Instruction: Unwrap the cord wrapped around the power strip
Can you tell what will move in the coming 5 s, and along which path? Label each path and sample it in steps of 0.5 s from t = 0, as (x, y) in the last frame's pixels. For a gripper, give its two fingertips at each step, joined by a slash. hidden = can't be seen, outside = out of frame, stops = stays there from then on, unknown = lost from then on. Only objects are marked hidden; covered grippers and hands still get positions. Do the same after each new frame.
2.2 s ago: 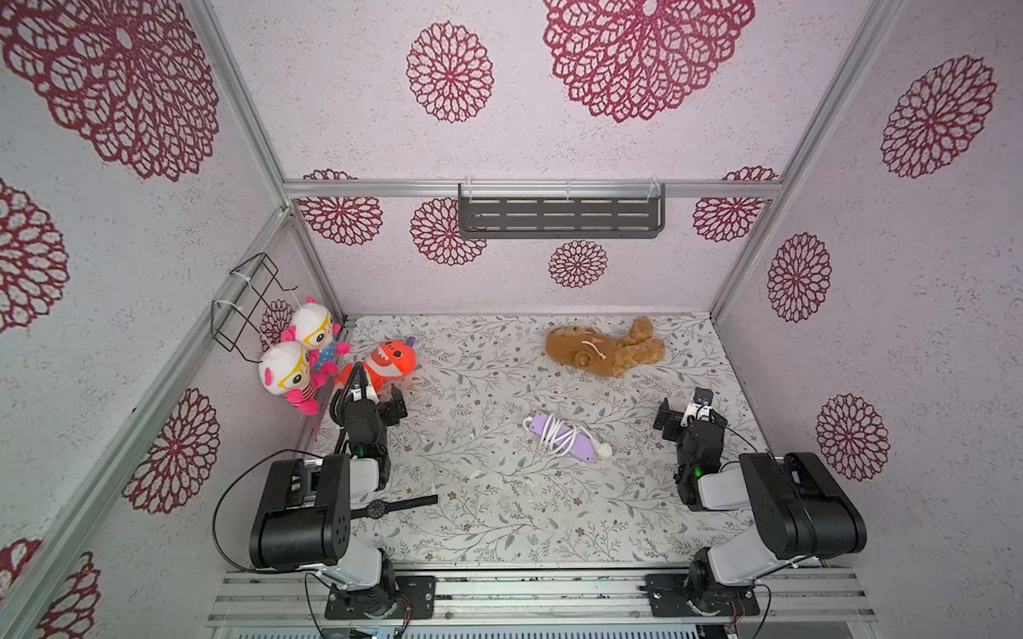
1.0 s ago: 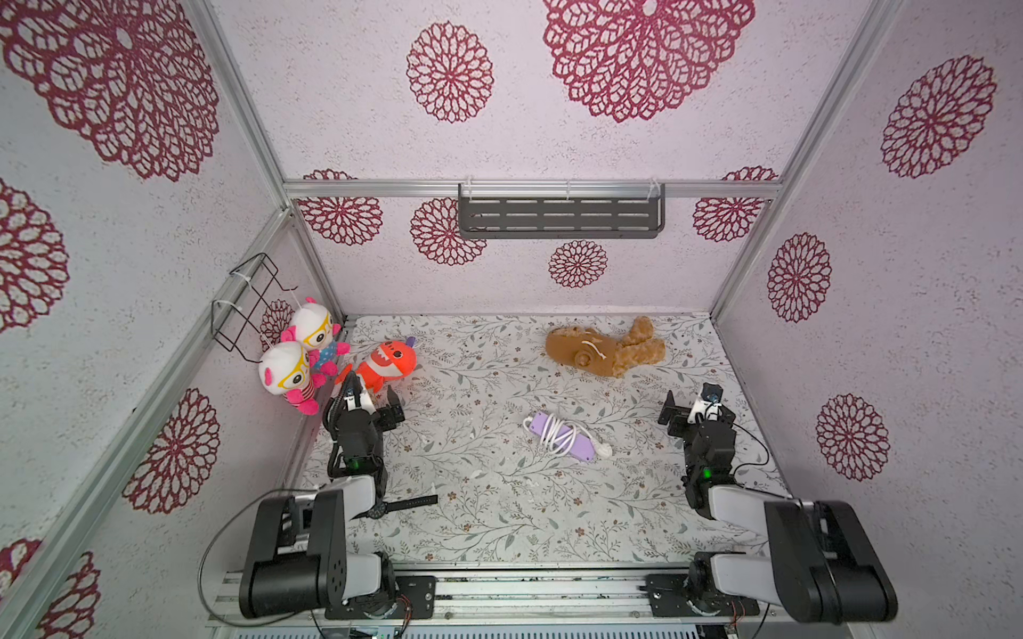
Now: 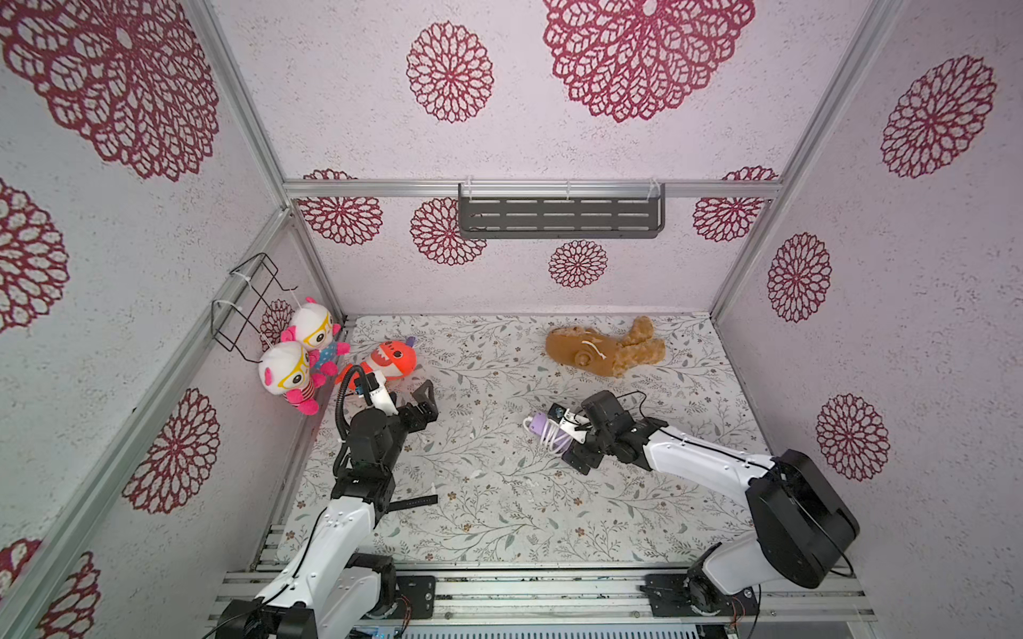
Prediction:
purple power strip: (563, 436) (560, 433) (557, 431) (554, 426) (550, 420) (547, 412) (545, 404) (543, 399) (538, 398) (523, 387) (513, 366)
white cord with plug: (564, 436) (561, 433) (558, 431) (554, 427) (550, 422) (546, 415) (543, 406) (542, 403) (537, 404) (528, 400) (522, 384)
robot's left gripper: (397, 394)/(431, 383) (392, 392)/(426, 381) (392, 392)/(425, 380) (392, 394)/(425, 382) (444, 398)/(474, 388) (497, 376)/(525, 365) (509, 370)/(539, 360) (523, 379)/(540, 373) (524, 378)/(536, 373) (497, 369)/(507, 358) (484, 348)/(492, 337)
robot's right gripper: (565, 456)/(584, 423) (558, 456)/(573, 424) (553, 454)/(566, 420) (560, 447)/(570, 423) (553, 445)/(563, 423) (539, 425)/(552, 403) (536, 422)/(548, 399) (534, 420)/(546, 397) (534, 421)/(546, 396) (550, 393)/(579, 357) (550, 419)/(578, 396)

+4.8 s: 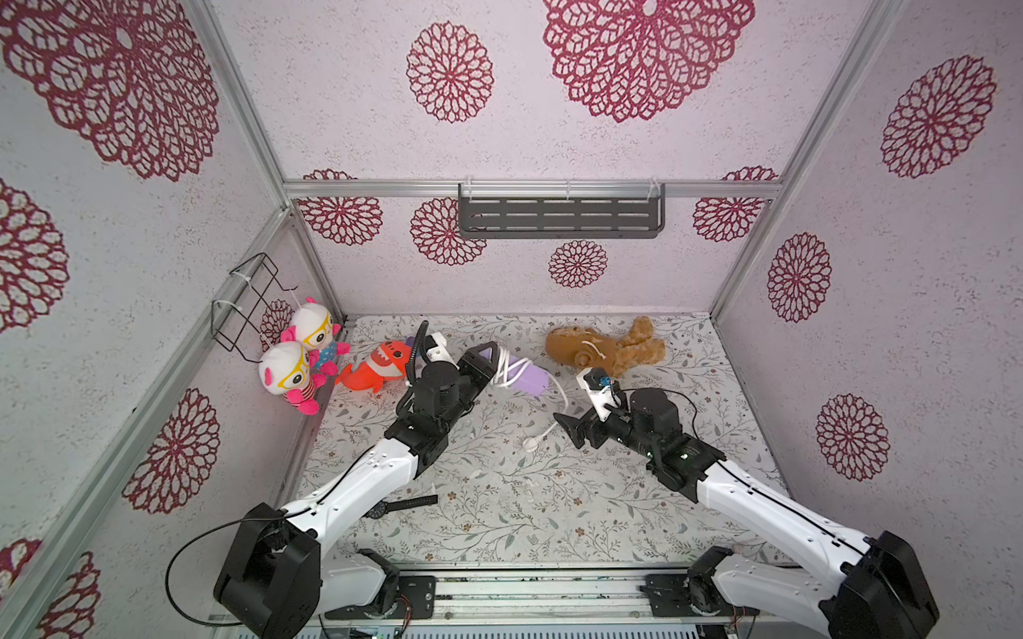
purple power strip: (513, 371) (514, 358) (514, 345) (515, 332) (502, 356) (497, 375) (503, 346) (491, 317) stops
white cord with plug: (524, 388) (517, 377) (510, 366) (504, 355) (507, 368) (524, 380) (521, 371) (500, 353) (488, 345) (479, 341) (479, 340)
robot's left gripper: (487, 355)/(495, 344) (484, 336)/(490, 326) (485, 314)/(489, 303) (486, 317)/(489, 305) (472, 339)/(482, 329) (474, 354)/(488, 349) (478, 315)/(484, 311) (458, 302)/(467, 298) stops
robot's right gripper: (555, 415)/(584, 388) (538, 410)/(560, 389) (506, 423)/(526, 394) (484, 395)/(489, 389) (512, 426)/(513, 424) (568, 366)/(571, 365) (549, 402)/(550, 401) (546, 425)/(562, 411) (519, 403)/(538, 376) (466, 402)/(481, 378) (461, 397)/(462, 395)

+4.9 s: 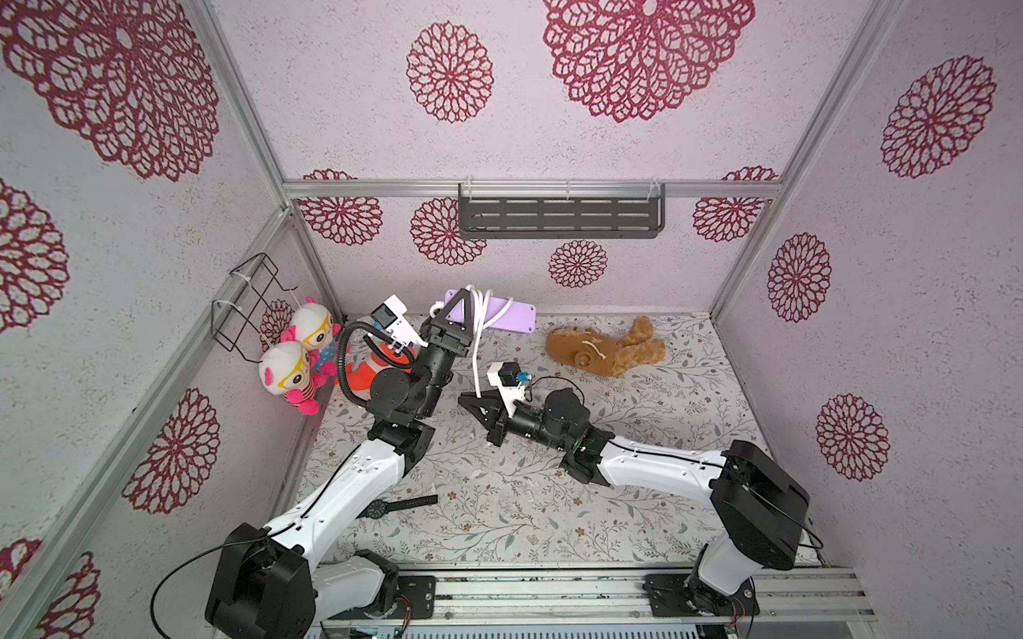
purple power strip: (491, 312) (493, 340) (495, 344) (491, 319) (484, 337) (495, 335) (495, 313) (484, 306) (494, 312) (503, 320) (509, 326)
white cord with plug: (476, 339) (500, 350) (506, 368) (497, 375) (524, 370) (528, 371) (511, 365) (496, 363) (490, 370) (486, 382) (488, 387)
robot's left gripper: (459, 295)/(466, 292) (454, 320)/(466, 316) (471, 332)/(478, 332) (460, 302)/(467, 300) (454, 322)/(468, 318) (473, 321)/(482, 321) (465, 283)/(472, 283) (450, 281)/(460, 281) (459, 286)/(468, 285) (477, 287)/(487, 287) (484, 293)/(493, 294)
robot's right gripper: (460, 398)/(461, 396) (505, 370)/(507, 368) (543, 357)/(545, 356) (521, 442)/(522, 439) (569, 379)/(571, 376) (585, 333)/(588, 331) (563, 402)/(565, 401) (533, 421)/(555, 392) (524, 367)/(546, 344) (535, 363)/(566, 325) (513, 369)/(533, 336)

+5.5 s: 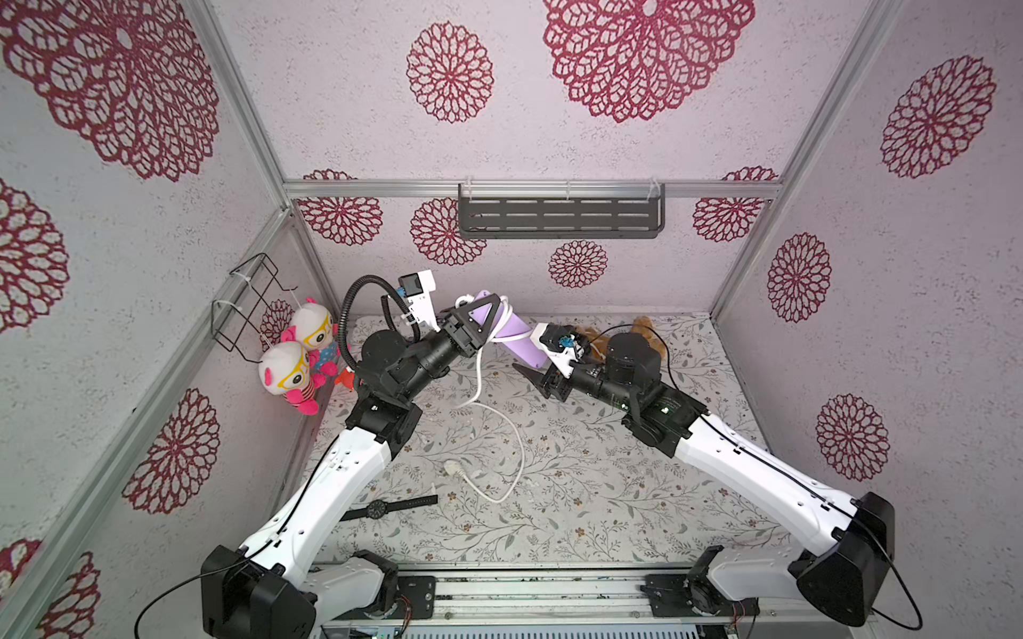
purple power strip: (513, 331) (516, 331) (527, 337) (531, 343) (532, 359) (534, 384) (545, 365) (556, 339) stops
white cord with plug: (491, 390) (493, 390) (499, 395) (500, 399) (500, 404) (494, 407) (496, 402) (508, 400) stops
robot's left gripper: (489, 299)/(497, 298) (491, 300)/(500, 298) (463, 323)/(488, 317) (493, 376)/(522, 387) (511, 389)/(513, 390) (498, 345)/(500, 346) (474, 369)/(476, 369) (485, 387)/(489, 388) (463, 361)/(500, 377) (545, 364)/(566, 395) (555, 388)/(556, 390)
robot's right gripper: (515, 364)/(534, 332) (518, 359)/(532, 337) (532, 367)/(547, 349) (536, 373)/(551, 355) (541, 378)/(557, 360) (543, 412)/(554, 390) (568, 406)/(580, 382) (570, 363)/(588, 346) stops

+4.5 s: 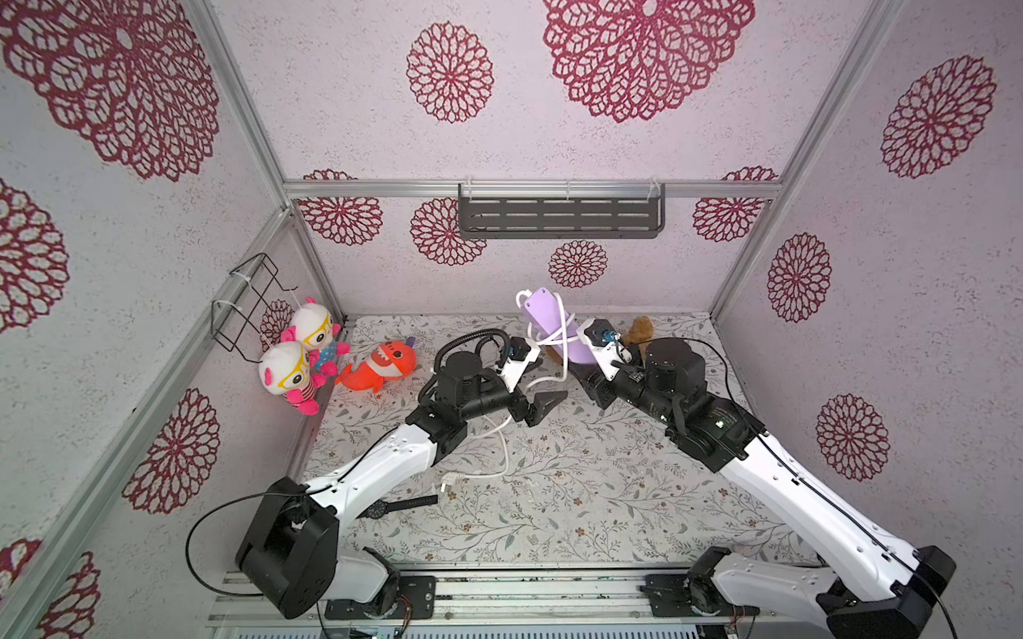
purple power strip: (561, 329) (561, 329) (559, 374) (566, 377) (569, 339) (575, 320) (569, 327) (567, 329) (572, 340) (551, 415) (576, 378)
white cord with plug: (516, 396) (516, 396) (490, 399) (485, 402) (501, 412) (503, 412) (501, 413) (500, 414) (505, 420) (478, 410) (483, 416)
robot's left gripper: (543, 362)/(565, 394) (557, 388)/(557, 389) (510, 357)/(511, 359) (451, 343)/(453, 343) (462, 394)/(485, 403) (458, 368)/(490, 388) (549, 364)/(573, 399) (568, 382)/(573, 392) (552, 386)/(553, 389) (491, 337)/(493, 339) (502, 383)/(509, 389)
robot's right gripper: (566, 362)/(584, 344) (566, 362)/(585, 345) (573, 385)/(589, 368) (582, 413)/(594, 390) (577, 367)/(595, 349) (583, 354)/(601, 335) (571, 365)/(587, 345) (572, 363)/(589, 344) (583, 369)/(601, 352) (571, 438)/(577, 414) (602, 393)/(619, 371)

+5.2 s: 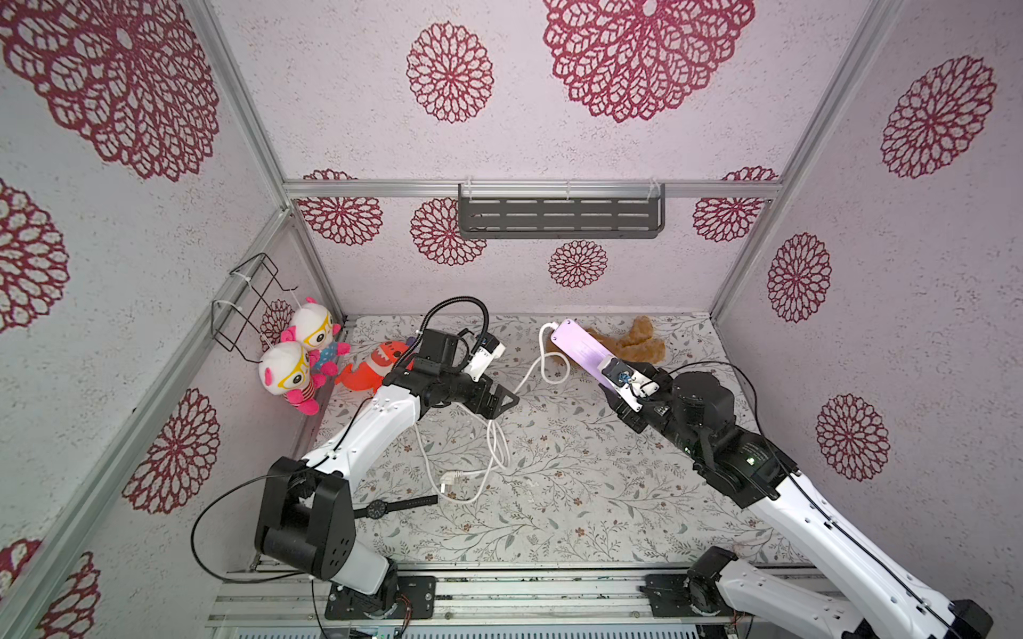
purple power strip: (590, 356) (633, 337) (643, 364) (638, 375) (623, 385) (585, 434) (586, 471) (591, 478) (598, 482) stops
white cord with plug: (486, 420) (502, 415) (508, 423) (506, 426) (496, 430) (475, 443) (484, 444) stops
robot's left gripper: (493, 383)/(518, 401) (420, 371)/(458, 364) (409, 463)/(430, 444) (421, 456)/(432, 448) (406, 455)/(408, 453) (352, 459)/(354, 456) (347, 445)/(366, 424) (349, 430)/(372, 407) (340, 418)/(368, 393) (338, 409)/(365, 382) (335, 413)/(361, 384)
robot's right gripper: (602, 384)/(620, 363) (635, 370)/(658, 357) (641, 404)/(665, 398) (636, 408)/(659, 402) (634, 400)/(656, 390) (611, 468)/(614, 444) (607, 484)/(607, 462) (616, 500)/(616, 462) (596, 435)/(625, 403) (618, 420)/(650, 443) (594, 450)/(612, 487)

